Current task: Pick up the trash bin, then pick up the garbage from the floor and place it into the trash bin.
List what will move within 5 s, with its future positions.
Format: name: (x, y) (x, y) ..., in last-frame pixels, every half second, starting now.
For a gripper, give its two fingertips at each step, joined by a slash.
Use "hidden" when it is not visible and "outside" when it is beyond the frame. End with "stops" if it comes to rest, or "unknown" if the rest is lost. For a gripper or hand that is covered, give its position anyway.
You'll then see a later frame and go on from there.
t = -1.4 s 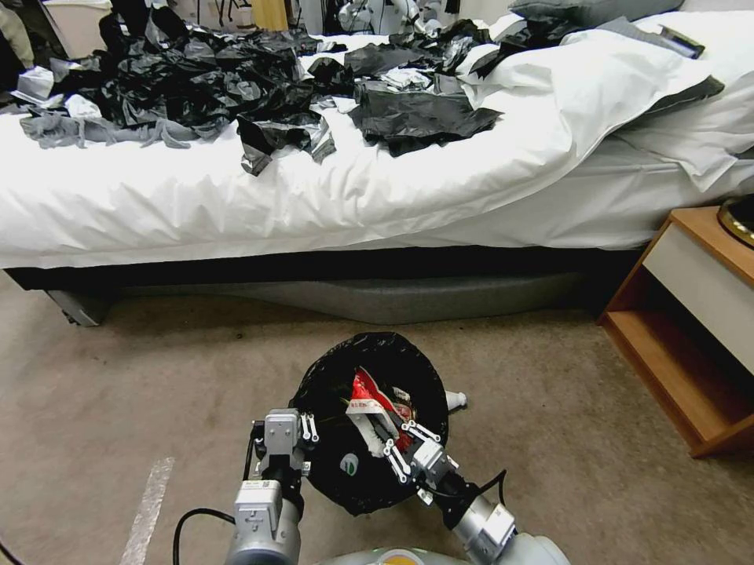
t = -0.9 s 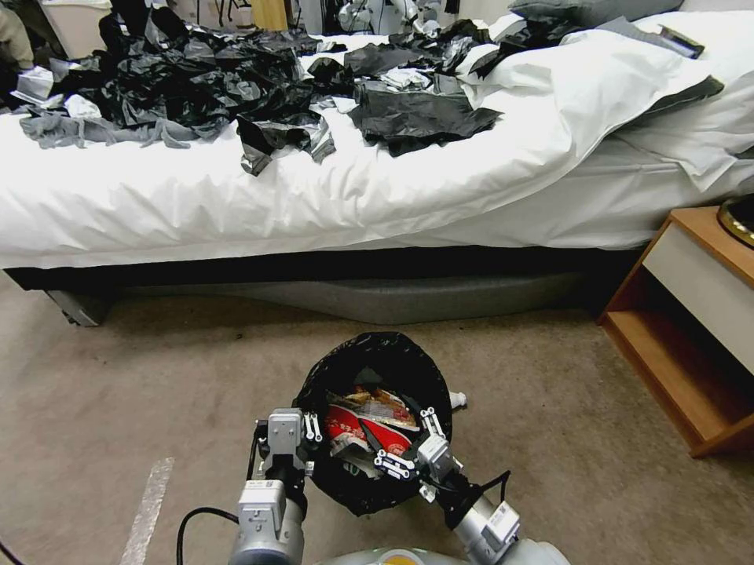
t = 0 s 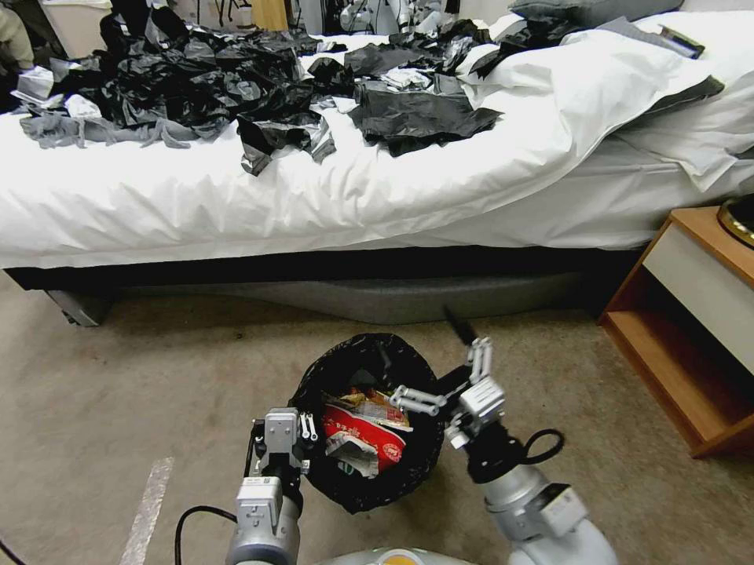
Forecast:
trash bin with black liner: (366, 420) (360, 414) (353, 408) (346, 403) (343, 401) (346, 408) (346, 418) (348, 420) (348, 421) (349, 419) (351, 413)
red snack bag: (362, 440) (355, 434) (349, 428) (342, 423) (340, 423) (342, 431) (342, 440) (343, 443) (344, 443) (344, 439) (345, 433)
white plastic bottle with green label: hidden hidden hidden (439, 403) (439, 403) (439, 403) (439, 403) (439, 403) (439, 407) (445, 391) (455, 334)
robot's left gripper: (301, 389)/(301, 389) (288, 384)/(288, 384) (280, 377)/(281, 377) (281, 377)/(281, 377) (276, 375)/(276, 375) (280, 384)/(280, 384) (280, 392)/(280, 392) (280, 394)/(280, 394) (280, 395)/(280, 395) (281, 390)/(282, 390) (284, 385)/(284, 385)
robot's right gripper: (443, 310)/(380, 346) (545, 292)/(471, 307) (575, 323)/(505, 334) (519, 304)/(468, 339) (465, 356)/(455, 402) (452, 372)/(445, 414) (443, 372)/(435, 413) (437, 382)/(430, 419) (434, 402)/(430, 419) (440, 395)/(434, 410) (469, 309)/(453, 320)

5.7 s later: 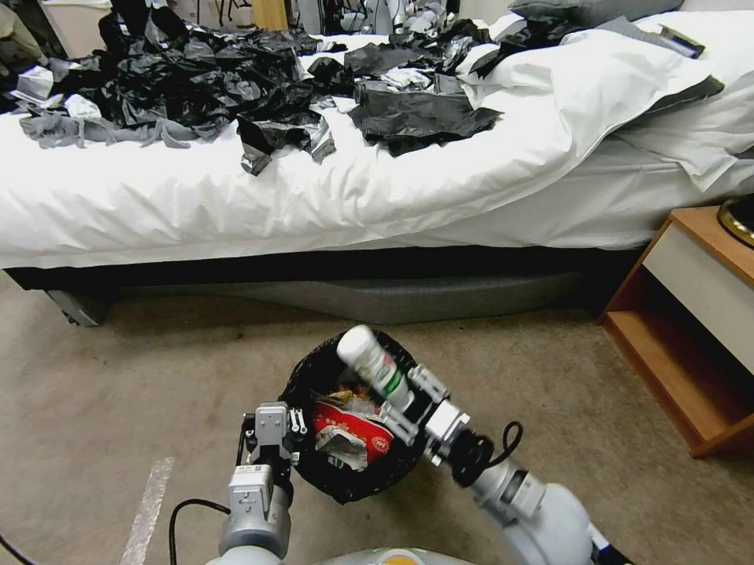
trash bin with black liner: (353, 414) (358, 419) (362, 423) (361, 421) (359, 421) (357, 420) (356, 417) (355, 413) (352, 406) (351, 401) (351, 398)
red snack bag: (350, 434) (352, 439) (355, 443) (352, 441) (350, 441) (348, 439) (347, 436) (346, 432) (344, 425) (342, 420) (342, 417)
white plastic bottle with green label: (377, 370) (370, 385) (364, 390) (369, 409) (366, 409) (363, 408) (362, 405) (361, 402) (360, 393) (357, 388) (357, 385)
robot's left gripper: (290, 386)/(291, 386) (294, 389)/(294, 389) (298, 392)/(298, 392) (298, 390)/(298, 390) (295, 389)/(296, 389) (292, 390)/(292, 390) (289, 387)/(289, 387) (287, 383)/(288, 383) (283, 377)/(284, 377) (278, 372)/(279, 372) (278, 370)/(279, 370)
robot's right gripper: (375, 356)/(357, 378) (369, 371)/(354, 389) (368, 371)/(347, 397) (377, 367)/(338, 417) (392, 320)/(341, 375) (505, 287)/(429, 315) (544, 334)/(473, 343) (540, 335)/(472, 345) (538, 336)/(469, 350) (521, 338)/(454, 357) (521, 336)/(454, 355)

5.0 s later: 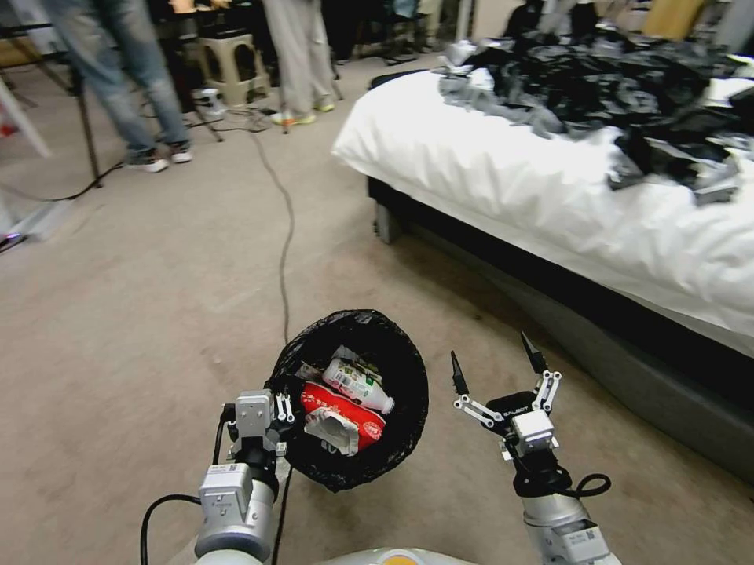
trash bin with black liner: (351, 398) (352, 398) (352, 399) (353, 401) (349, 407) (348, 421) (327, 415) (314, 413) (301, 417) stops
red snack bag: (342, 417) (342, 417) (343, 418) (346, 420) (343, 431) (345, 453) (328, 442) (317, 435) (306, 440) (299, 438) (292, 437)
white plastic bottle with green label: (357, 385) (358, 385) (359, 386) (363, 390) (357, 398) (358, 421) (340, 414) (330, 411) (319, 412) (310, 407) (302, 403)
robot's left gripper: (278, 370)/(279, 370) (279, 370)/(279, 370) (280, 370)/(280, 370) (284, 372)/(285, 372) (281, 382)/(281, 382) (282, 404)/(282, 404) (266, 401)/(268, 401) (257, 392)/(284, 382) (254, 377)/(294, 362) (237, 384)/(288, 371) (259, 375)/(323, 380)
robot's right gripper: (521, 336)/(454, 355) (515, 339)/(450, 360) (514, 344)/(449, 364) (509, 346)/(445, 368) (506, 347)/(443, 370) (491, 357)/(430, 384) (477, 364)/(417, 395) (467, 372)/(409, 405) (461, 377)/(403, 411) (482, 369)/(421, 399) (512, 357)/(447, 370)

